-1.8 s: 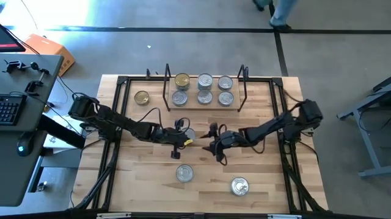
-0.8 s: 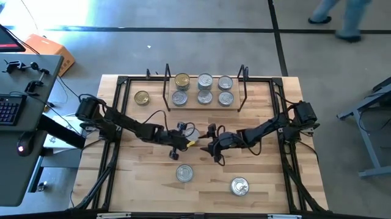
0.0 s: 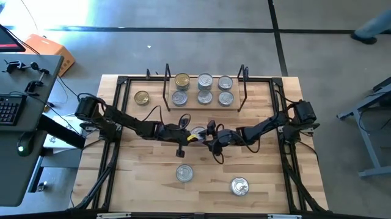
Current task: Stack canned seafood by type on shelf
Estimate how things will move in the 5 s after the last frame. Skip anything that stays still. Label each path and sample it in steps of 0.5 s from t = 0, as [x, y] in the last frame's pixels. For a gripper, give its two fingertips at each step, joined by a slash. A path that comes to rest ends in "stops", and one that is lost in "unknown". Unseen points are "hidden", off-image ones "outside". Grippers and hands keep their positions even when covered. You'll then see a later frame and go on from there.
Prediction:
silver can with pale label: [199, 134] [201, 133] [219, 105] hidden [225, 80] stops
robot's left gripper: [198, 139]/[198, 139] [197, 135]/[197, 136] [190, 137]/[190, 138] [192, 138]/[193, 140] [192, 139]/[193, 140] [192, 139]/[193, 140] [192, 139]/[193, 140] [193, 145]/[193, 147] [196, 151]/[196, 153] [172, 147]/[172, 149] [144, 108]/[147, 109]
robot's right gripper: [202, 142]/[199, 133] [201, 138]/[201, 134] [217, 110]/[219, 105] [223, 83]/[223, 79] [224, 84]/[224, 80] [223, 90]/[224, 81] [210, 107]/[212, 98] [208, 147]/[208, 137] [208, 149]/[210, 138] [208, 146]/[209, 136] [207, 143]/[209, 133]

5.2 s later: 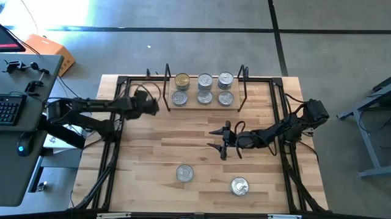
gold can: [142, 98] hidden hidden [169, 137] [172, 139] [175, 138] [179, 138] [183, 138] [188, 138] stops
robot's left gripper: [140, 100]/[144, 102] [142, 99]/[145, 100] [157, 122]/[157, 122] [177, 135]/[177, 136] [173, 147]/[172, 152] [171, 144]/[170, 147] [181, 147]/[181, 147] [186, 142]/[186, 142] [188, 143]/[188, 143] [190, 145]/[190, 149] [193, 130]/[194, 140]
robot's right gripper: [207, 143]/[209, 134] [207, 144]/[209, 134] [207, 143]/[209, 134] [207, 143]/[209, 134] [207, 143]/[209, 134] [207, 143]/[209, 133] [208, 149]/[208, 139] [203, 142]/[200, 133] [194, 139]/[191, 131] [195, 139]/[195, 135] [195, 139]/[195, 134]

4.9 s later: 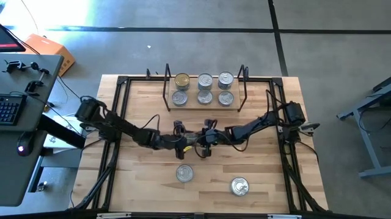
gold can: [191, 138] [191, 140] [185, 119] [181, 101] [180, 94] [182, 92] [182, 91] [185, 117] [183, 124] [183, 130] [184, 138]
robot's left gripper: [194, 133]/[194, 143] [193, 136]/[193, 141] [186, 124]/[186, 128] [181, 93]/[181, 98] [181, 94]/[182, 101] [180, 92]/[182, 103] [180, 91]/[183, 102] [185, 108]/[186, 119] [181, 116]/[184, 127] [179, 122]/[182, 131] [184, 133]/[185, 137]
robot's right gripper: [195, 139]/[195, 135] [195, 141]/[196, 136] [211, 136]/[212, 128] [210, 136]/[212, 127] [210, 136]/[212, 127] [210, 136]/[212, 127] [209, 137]/[211, 128] [212, 141]/[213, 132] [204, 142]/[206, 133] [200, 144]/[201, 135] [199, 146]/[198, 137]

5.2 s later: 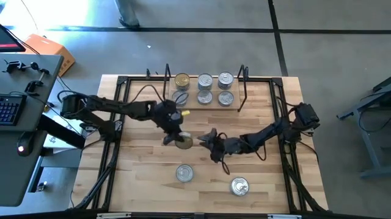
gold can: [184, 141] [187, 137] [187, 140] [193, 139] [197, 134] [198, 133] [199, 135] [199, 138] [197, 139] [201, 139] [202, 144]
robot's left gripper: [184, 137]/[184, 140] [188, 134]/[187, 136] [190, 130]/[188, 135] [196, 114]/[194, 123] [196, 129]/[193, 140] [198, 126]/[196, 135] [196, 130]/[196, 135] [198, 134]/[198, 139] [196, 136]/[196, 141] [202, 136]/[202, 140] [202, 141]/[202, 147]
robot's right gripper: [200, 144]/[198, 138] [196, 134]/[192, 136] [194, 140]/[192, 139] [196, 143]/[196, 138] [199, 137]/[201, 132] [199, 136]/[200, 131] [202, 140]/[203, 134] [202, 143]/[203, 137] [203, 143]/[204, 132] [206, 145]/[208, 135] [202, 148]/[203, 142]

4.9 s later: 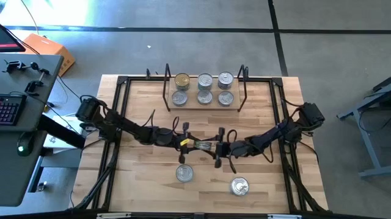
gold can: [203, 145] [200, 140] [197, 134] [194, 130] [189, 121] [181, 95] [183, 93] [181, 93] [180, 94] stops
robot's left gripper: [203, 142]/[202, 147] [199, 134]/[199, 144] [199, 129]/[198, 137] [199, 129]/[199, 136] [192, 119]/[192, 124] [184, 93]/[184, 97] [181, 91]/[182, 99] [183, 92]/[183, 102] [181, 90]/[183, 102] [179, 89]/[182, 102] [183, 92]/[187, 105]
robot's right gripper: [202, 150]/[203, 141] [202, 142]/[203, 137] [199, 137]/[200, 132] [199, 137]/[200, 132] [209, 133]/[212, 124] stops

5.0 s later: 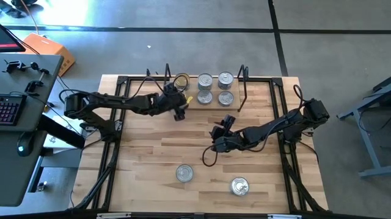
silver can with blue label: [239, 186] [239, 186] [229, 169] [219, 151] [212, 137] [212, 136] [213, 135] [211, 138] stops
robot's left gripper: [183, 92]/[187, 105] [197, 118]/[200, 133] [201, 135]/[203, 150] [189, 126]/[193, 140] [194, 133]/[197, 147] [210, 137]/[207, 149] [210, 140]/[209, 141] [210, 143]/[210, 144] [212, 143]/[212, 143] [214, 143]/[214, 143] [203, 134]/[203, 134]
robot's right gripper: [210, 132]/[214, 123] [221, 149]/[223, 138] [243, 193]/[243, 188] [225, 163]/[225, 161] [207, 135]/[207, 134] [215, 145]/[215, 144] [218, 154]/[218, 154] [220, 159]/[220, 156] [219, 148]/[217, 142] [218, 142]/[218, 136] [215, 143]/[215, 140]

